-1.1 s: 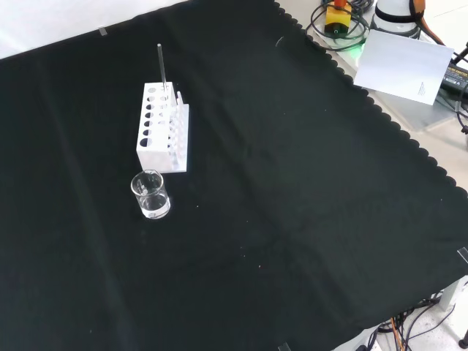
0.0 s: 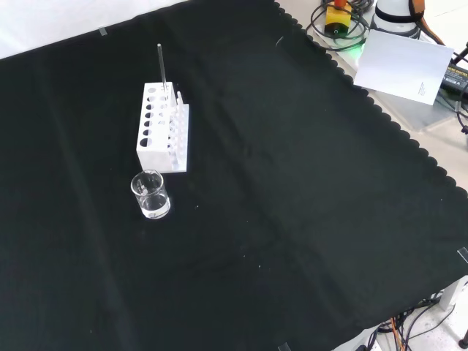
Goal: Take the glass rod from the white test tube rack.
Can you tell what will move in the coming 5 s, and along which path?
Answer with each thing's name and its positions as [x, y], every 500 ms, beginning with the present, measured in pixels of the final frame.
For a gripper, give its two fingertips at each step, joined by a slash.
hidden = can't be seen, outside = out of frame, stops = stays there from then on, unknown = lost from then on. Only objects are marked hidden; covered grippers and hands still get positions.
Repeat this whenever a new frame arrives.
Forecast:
robot gripper with white fingertips: outside outside outside outside outside outside outside [128, 7]/[167, 12] [133, 15]/[167, 20] [139, 20]/[170, 24] [142, 30]/[170, 33]

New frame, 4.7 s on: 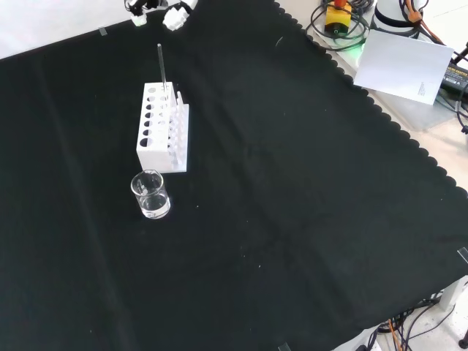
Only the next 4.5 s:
glass rod: [164, 81] [164, 81] [164, 81] [164, 81] [163, 81] [161, 81] [160, 75] [161, 64] [165, 53] [168, 41]
robot gripper with white fingertips: [141, 23]/[171, 27] [143, 34]/[169, 37] [146, 42]/[170, 44] [149, 50]/[171, 52] [151, 55]/[170, 56] [152, 54]/[166, 55] [153, 46]/[164, 48] [154, 31]/[166, 33] [160, 17]/[172, 19] [165, 0]/[175, 1]

